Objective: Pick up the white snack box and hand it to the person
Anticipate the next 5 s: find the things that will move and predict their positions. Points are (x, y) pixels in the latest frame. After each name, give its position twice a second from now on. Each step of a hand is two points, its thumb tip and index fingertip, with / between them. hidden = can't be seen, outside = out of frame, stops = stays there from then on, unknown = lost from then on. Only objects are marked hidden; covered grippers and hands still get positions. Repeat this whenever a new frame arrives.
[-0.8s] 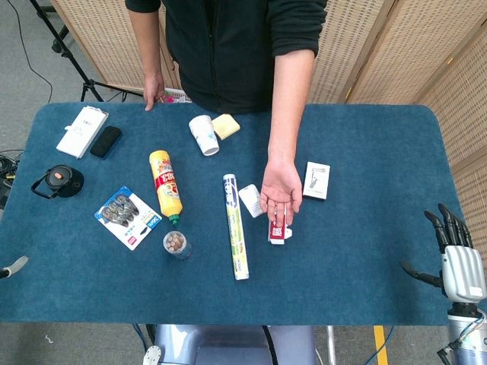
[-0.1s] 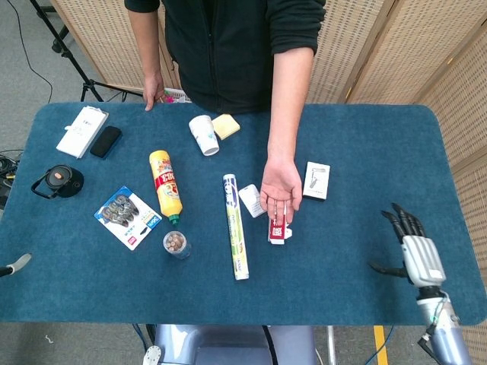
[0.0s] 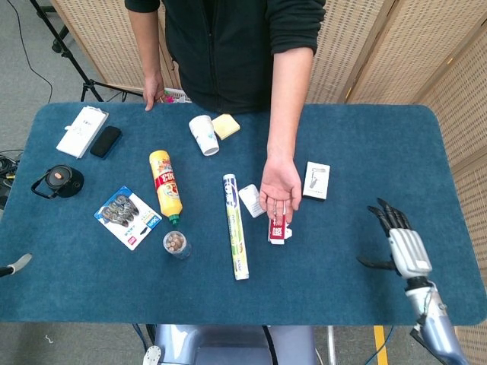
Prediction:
long white and red snack box: (279, 195) (279, 195) (279, 195) (279, 195) (279, 195) (288, 194) (301, 191) (309, 186) (326, 176) (416, 165) (464, 136)
small white box with black sides: (317, 181) (317, 181) (317, 181) (317, 181) (317, 181) (317, 181) (321, 180) (326, 180) (334, 180) stops
right robot hand: (358, 258)/(368, 207) (312, 240)/(321, 192) (296, 230)/(305, 181) (281, 222)/(290, 174) (272, 226)/(286, 182) (279, 233)/(295, 184) (298, 228)/(313, 179) (312, 214)/(322, 179) (335, 208)/(343, 179) (415, 199)/(435, 175) (450, 176)/(481, 163)
left robot hand: (31, 255)/(0, 206) (34, 252)/(0, 204) (34, 251)/(0, 202) (34, 249)/(0, 200) (33, 249)/(0, 199) (33, 249)/(0, 199) (35, 249)/(7, 195) (34, 249)/(0, 197) (34, 249)/(0, 198) (38, 252)/(12, 196) (39, 252)/(17, 195)

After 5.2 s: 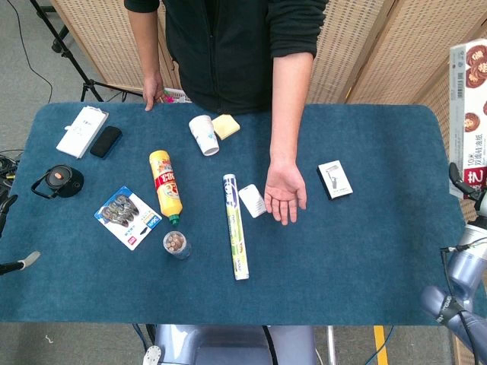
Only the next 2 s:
long white and red snack box: (472, 119) (374, 128) (304, 165) (273, 192) (278, 193)
right robot hand: (452, 163)/(485, 156) (384, 173)/(404, 141) (331, 199)/(335, 167) (306, 218)/(300, 188) (316, 224)/(305, 168)
human hand on the right: (304, 209)/(294, 222) (305, 208)/(295, 221) (306, 206)/(296, 220) (309, 202)/(294, 220) (307, 199)/(292, 214)

